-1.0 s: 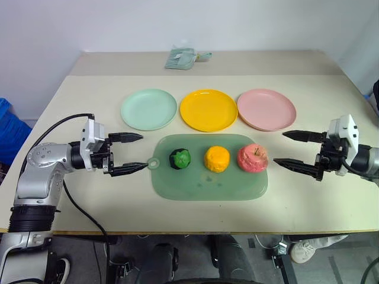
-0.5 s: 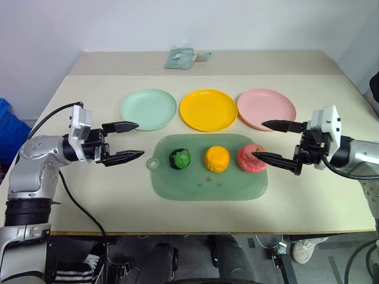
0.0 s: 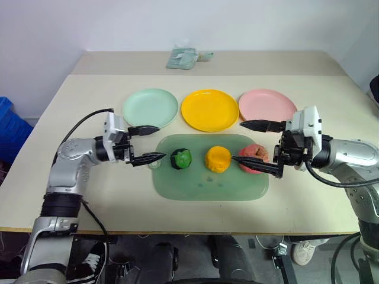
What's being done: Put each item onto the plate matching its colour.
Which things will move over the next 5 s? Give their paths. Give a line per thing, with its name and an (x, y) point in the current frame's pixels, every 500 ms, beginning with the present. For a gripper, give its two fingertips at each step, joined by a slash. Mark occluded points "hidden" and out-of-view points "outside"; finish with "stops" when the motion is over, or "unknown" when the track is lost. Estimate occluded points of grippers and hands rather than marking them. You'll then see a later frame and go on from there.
green and black mangosteen: (181, 159) (181, 159) (184, 159) (168, 130) (144, 103) (137, 115) (135, 116) stops
left gripper: (160, 129)/(166, 154) (184, 141)/(188, 168) (190, 149)/(194, 168) (171, 121)/(179, 134) (140, 84)/(157, 90) (133, 89)/(153, 97) (141, 111)/(155, 128) (150, 133)/(158, 159) (150, 133)/(159, 160) (154, 128)/(162, 156) (154, 132)/(162, 159)
right gripper: (239, 124)/(231, 157) (233, 124)/(224, 158) (233, 122)/(224, 156) (233, 111)/(220, 140) (231, 106)/(215, 128) (225, 122)/(213, 146) (219, 133)/(212, 154) (214, 144)/(210, 162) (216, 134)/(211, 150) (213, 127)/(207, 154) (218, 146)/(213, 169)

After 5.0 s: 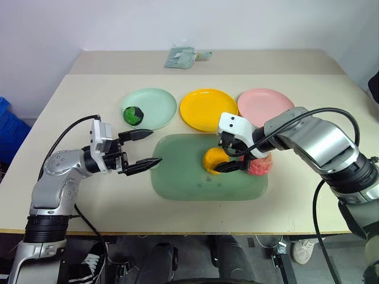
round yellow cake: (216, 161) (210, 159) (201, 128) (205, 112) (207, 103) stops
pinkish-red apple: (256, 160) (256, 160) (256, 160) (255, 159) (255, 158) (260, 157) (270, 163) (280, 169) (283, 169) (282, 156) (270, 105)
left gripper: (154, 132)/(162, 159) (154, 133)/(162, 160) (155, 131)/(164, 159) (158, 132)/(167, 160) (165, 141)/(172, 169) (169, 141)/(175, 170) (168, 140)/(175, 169) (168, 140)/(174, 168) (168, 140)/(175, 168) (168, 134)/(176, 162) (166, 113)/(179, 139)
right gripper: (218, 146)/(213, 169) (212, 147)/(208, 169) (211, 127)/(205, 150) (224, 129)/(220, 153) (249, 137)/(248, 163) (255, 142)/(252, 165) (260, 147)/(258, 170) (265, 151)/(264, 175) (273, 152)/(272, 176) (273, 144)/(272, 164) (262, 95)/(259, 108)

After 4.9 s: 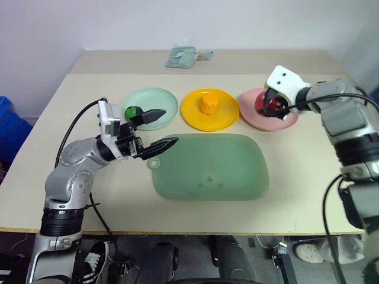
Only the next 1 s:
left gripper: (166, 111)/(179, 138) (166, 122)/(180, 146) (159, 132)/(169, 157)
right gripper: (262, 97)/(259, 111) (261, 86)/(256, 96) (243, 96)/(233, 121)

